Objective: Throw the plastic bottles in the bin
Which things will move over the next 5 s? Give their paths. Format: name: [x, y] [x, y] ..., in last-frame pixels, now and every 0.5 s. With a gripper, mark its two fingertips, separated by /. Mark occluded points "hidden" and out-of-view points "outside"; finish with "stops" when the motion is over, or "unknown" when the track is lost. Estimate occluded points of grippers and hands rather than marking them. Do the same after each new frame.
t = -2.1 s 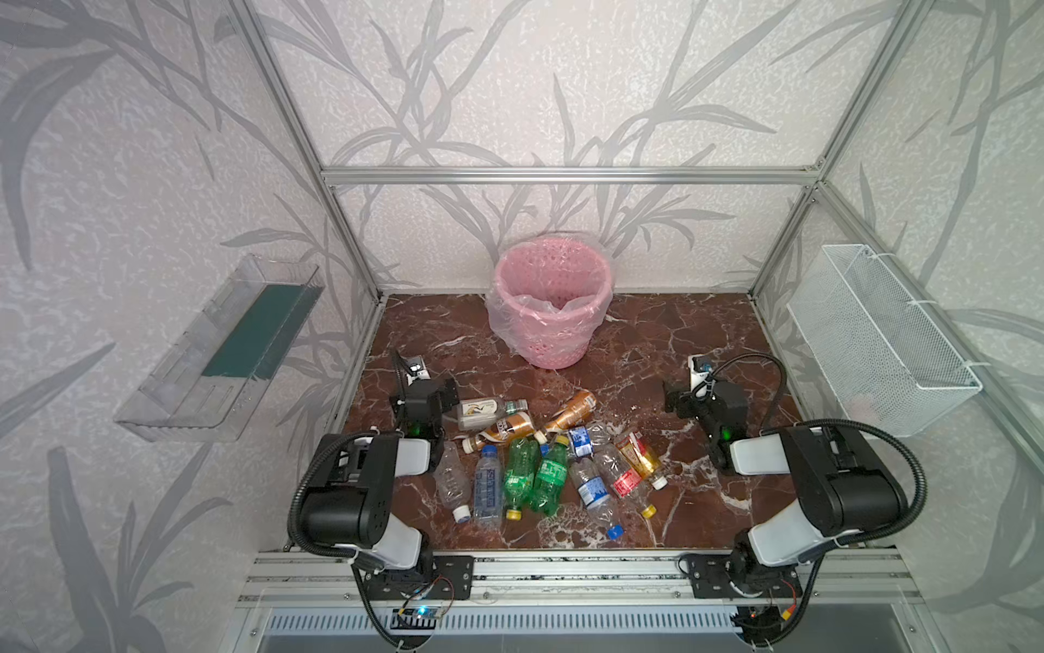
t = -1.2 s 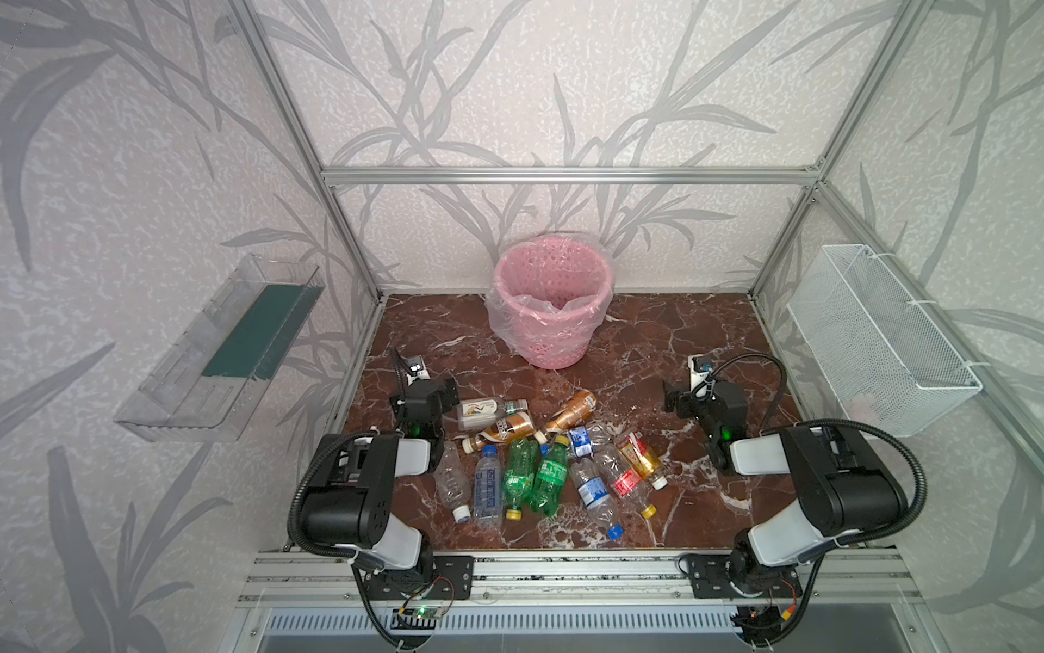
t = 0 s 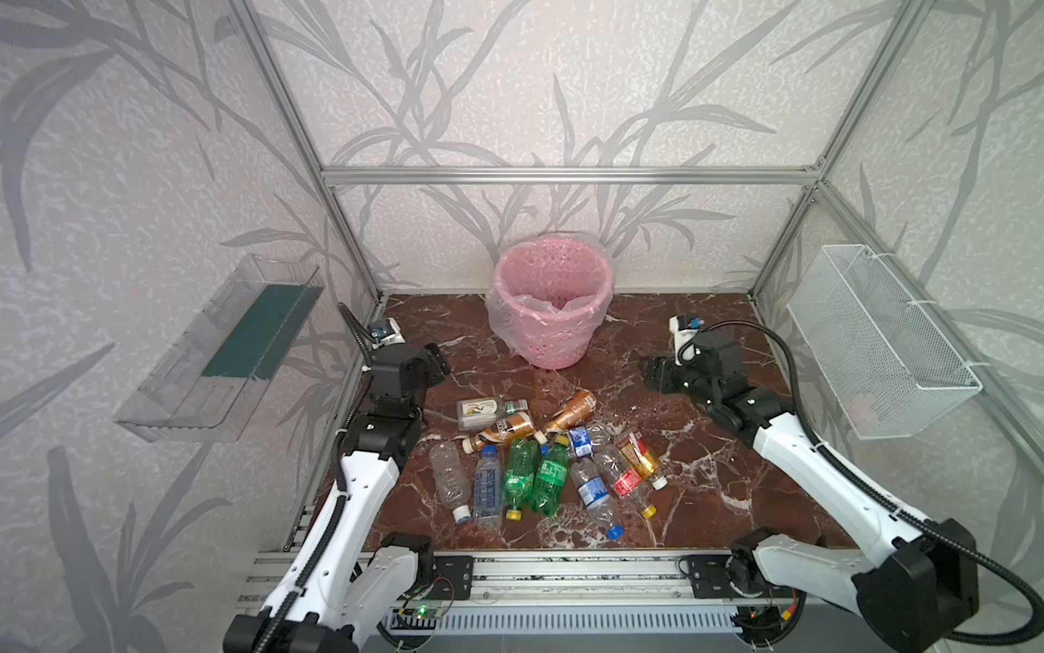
yellow drink bottle with red label: [643, 460] [643, 460] [643, 459] [643, 457] [643, 430] [594, 234] hidden hidden hidden hidden hidden
robot's left gripper: [401, 358]/[434, 343] [424, 426]/[456, 413] [427, 431]/[459, 416] [428, 431]/[459, 417] [432, 433]/[464, 418] [432, 405]/[464, 390] [430, 417]/[461, 401] [424, 442]/[453, 422] [432, 464]/[462, 445] [430, 488]/[470, 462] [435, 490]/[464, 471]
robot's right gripper: [641, 359]/[671, 359] [628, 446]/[660, 441] [629, 460]/[658, 454] [637, 457]/[658, 454] [635, 433]/[654, 432] [587, 229]/[618, 235] [621, 341]/[655, 345] [620, 421]/[652, 425] [615, 419]/[647, 424] stops

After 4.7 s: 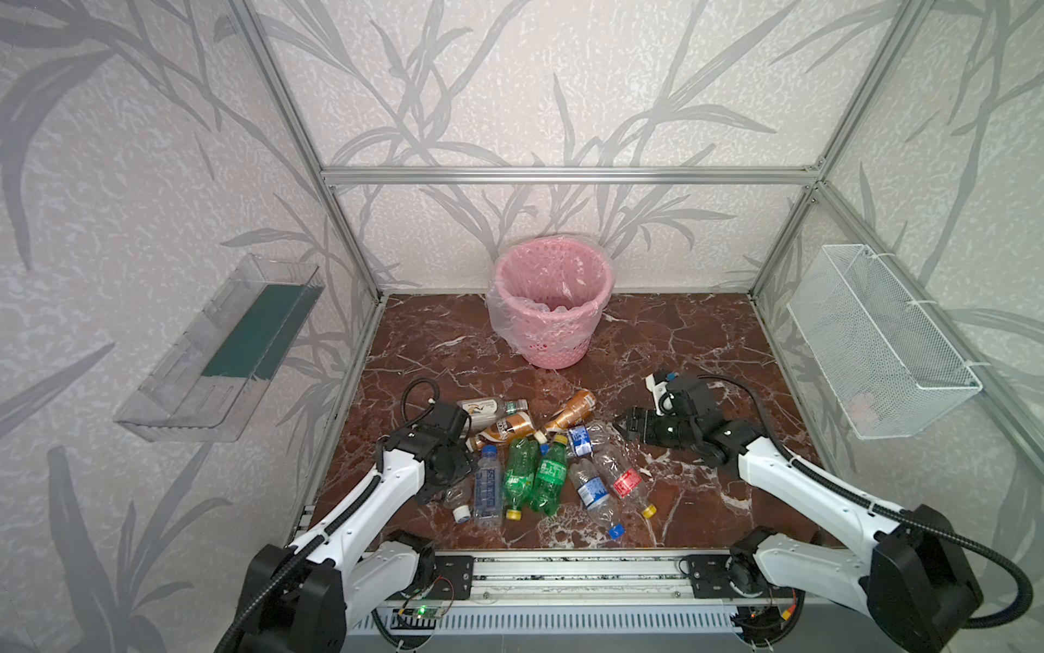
clear bottle with white cap: [450, 480] [450, 478] [449, 473] [455, 462] [517, 287] hidden hidden hidden hidden hidden hidden
robot's left gripper: [432, 491]/[467, 469] [438, 488]/[462, 473] [438, 480]/[460, 465] [454, 461]/[476, 450] [497, 315]/[523, 307] [497, 265]/[541, 253] [456, 381]/[497, 369] [447, 417]/[482, 402] [450, 427]/[482, 411] stops
robot's right gripper: [613, 423]/[642, 428] [613, 423]/[639, 428] [613, 423]/[639, 428] [613, 427]/[639, 431] [617, 427]/[643, 431] [624, 423]/[652, 429] [624, 433]/[653, 438] [621, 452]/[650, 453] [613, 463]/[644, 459] [610, 474]/[642, 465] [612, 482]/[642, 472]

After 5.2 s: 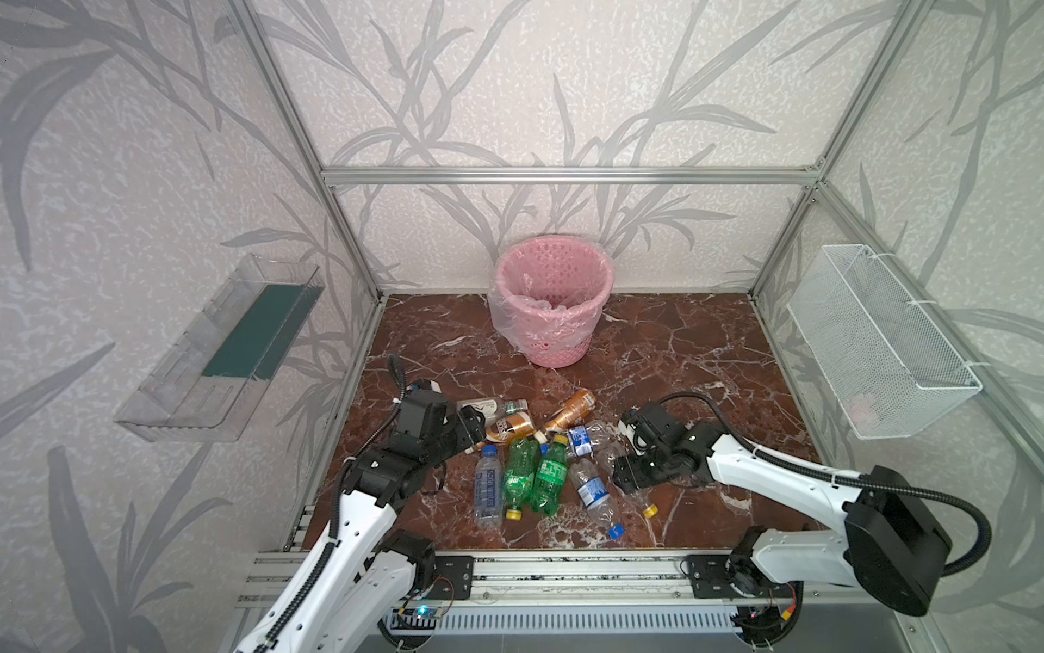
clear red-label bottle with yellow cap: [628, 478] [633, 475] [635, 472] [638, 459] [615, 366] [546, 300] hidden hidden hidden hidden hidden
robot's left gripper: [452, 434]/[483, 417] [452, 435]/[483, 418] [453, 436]/[483, 419] [453, 436]/[483, 419] [453, 436]/[483, 419] [456, 412]/[490, 393] [452, 438]/[485, 418] [454, 445]/[485, 425] [462, 464]/[491, 445] [471, 474]/[501, 457] [472, 487]/[503, 472]
robot's right gripper: [614, 482]/[644, 473] [623, 482]/[648, 475] [626, 474]/[648, 469] [624, 457]/[644, 454] [602, 365]/[620, 366] [577, 272]/[611, 278] [615, 403]/[645, 406] [608, 428]/[638, 431] stops

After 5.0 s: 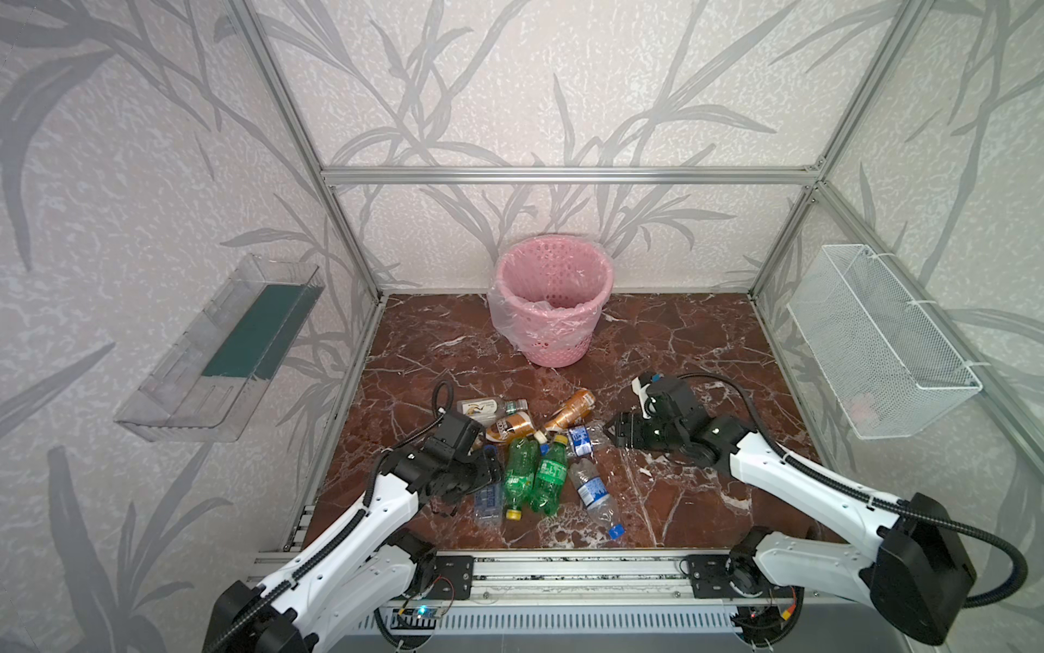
bluish clear bottle with blue cap: [488, 486] [488, 487] [486, 487] [485, 488] [483, 489] [482, 490] [484, 485] [502, 421] [535, 335] [554, 308] [556, 309]
robot's left gripper: [472, 487]/[503, 472] [474, 491]/[505, 477] [472, 498]/[503, 484] [473, 502]/[500, 490] [477, 500]/[498, 491] [475, 502]/[495, 493] [477, 492]/[496, 484] [499, 414]/[519, 408] [525, 260]/[566, 243] [483, 368]/[522, 356] [473, 416]/[508, 402]
robot's right gripper: [604, 430]/[632, 433] [602, 430]/[630, 433] [602, 431]/[630, 434] [602, 433]/[630, 436] [602, 432]/[628, 435] [601, 432]/[628, 435] [601, 433]/[628, 436] [608, 432]/[634, 436] [623, 416]/[649, 422] [621, 439]/[647, 444] [602, 491]/[632, 482]

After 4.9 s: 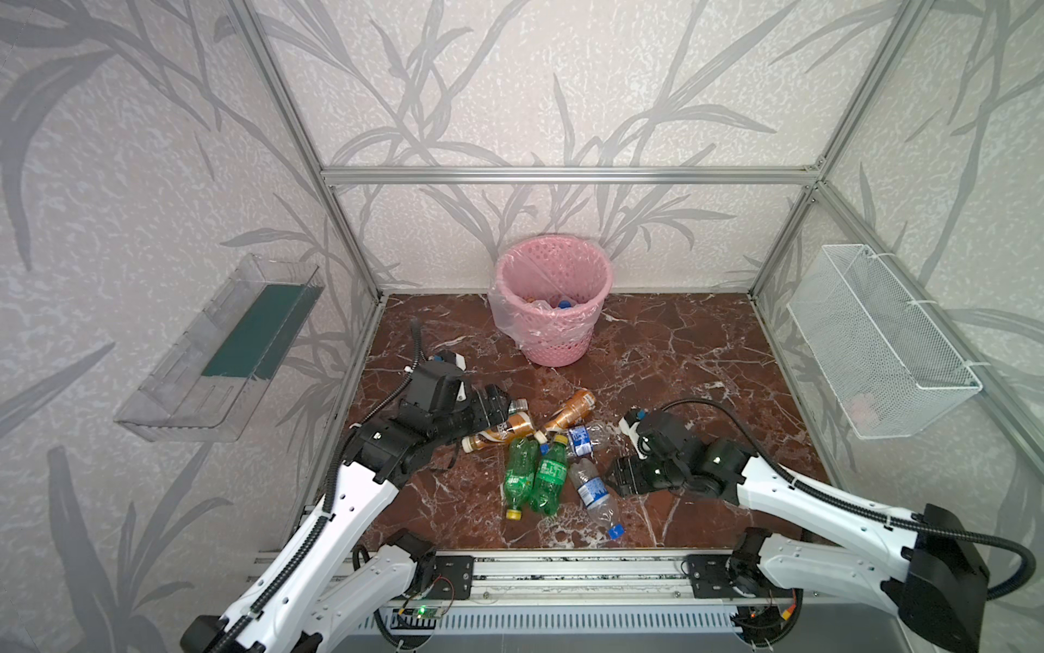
blue-label water bottle: [595, 496] [593, 498] [599, 498] [608, 498] [627, 495] [639, 492] [615, 346] [555, 291] stops
robot's left gripper: [473, 412]/[509, 398] [472, 424]/[505, 408] [470, 431]/[503, 415] [470, 432]/[503, 415] [472, 432]/[506, 416] [472, 432]/[506, 415] [473, 430]/[506, 414] [470, 414]/[503, 397] [462, 431]/[495, 413] [463, 434]/[497, 415] [478, 452]/[512, 439]
robot's right gripper: [605, 480]/[633, 474] [593, 508]/[623, 492] [590, 511]/[614, 495] [601, 508]/[623, 495] [618, 504]/[644, 494] [629, 505]/[652, 496] [608, 393]/[631, 389] [577, 275]/[618, 270] [564, 323]/[605, 309] [641, 414]/[678, 403] [618, 459]/[647, 454]

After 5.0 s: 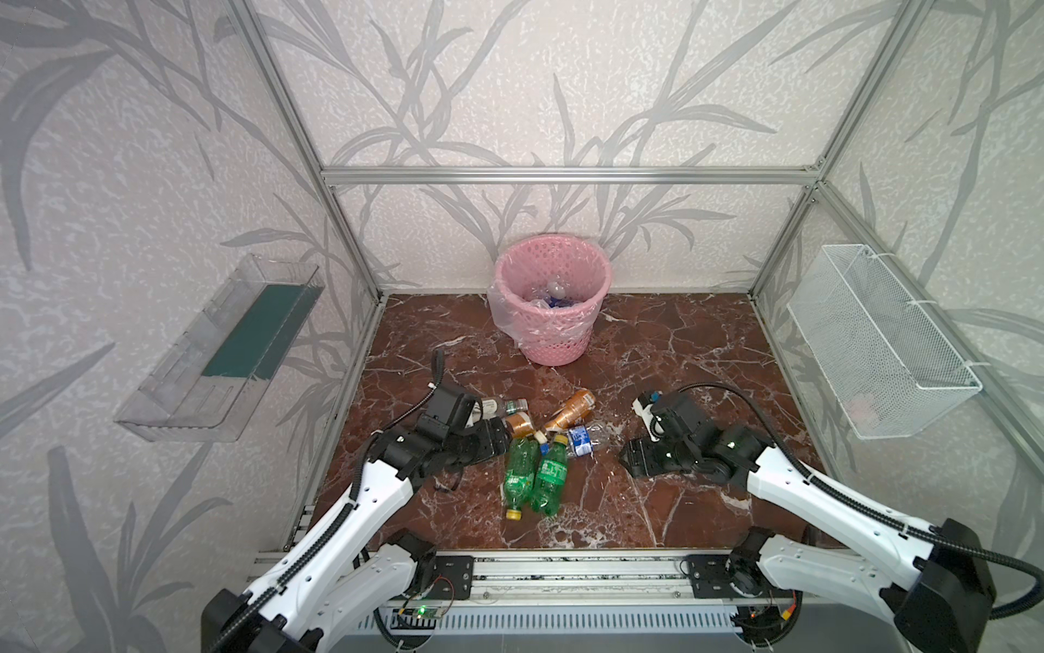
green bottle with yellow cap: [520, 477] [520, 477] [520, 477] [515, 482] [505, 490] [494, 496] [533, 385] hidden hidden hidden hidden
robot's left gripper: [478, 452]/[512, 439] [494, 467]/[531, 458] [506, 472]/[539, 466] [507, 477]/[532, 472] [498, 489]/[520, 485] [486, 493]/[508, 489] [523, 380]/[545, 377] [533, 261]/[573, 254] [483, 376]/[521, 369] [477, 417]/[511, 407] [474, 433]/[509, 421]
robot's right gripper: [618, 459]/[647, 454] [614, 457]/[641, 452] [615, 458]/[640, 454] [615, 458]/[639, 454] [613, 458]/[637, 454] [613, 459]/[636, 455] [617, 455]/[640, 452] [636, 442]/[660, 441] [626, 450]/[649, 451] [613, 459]/[635, 460] [591, 473]/[615, 474]

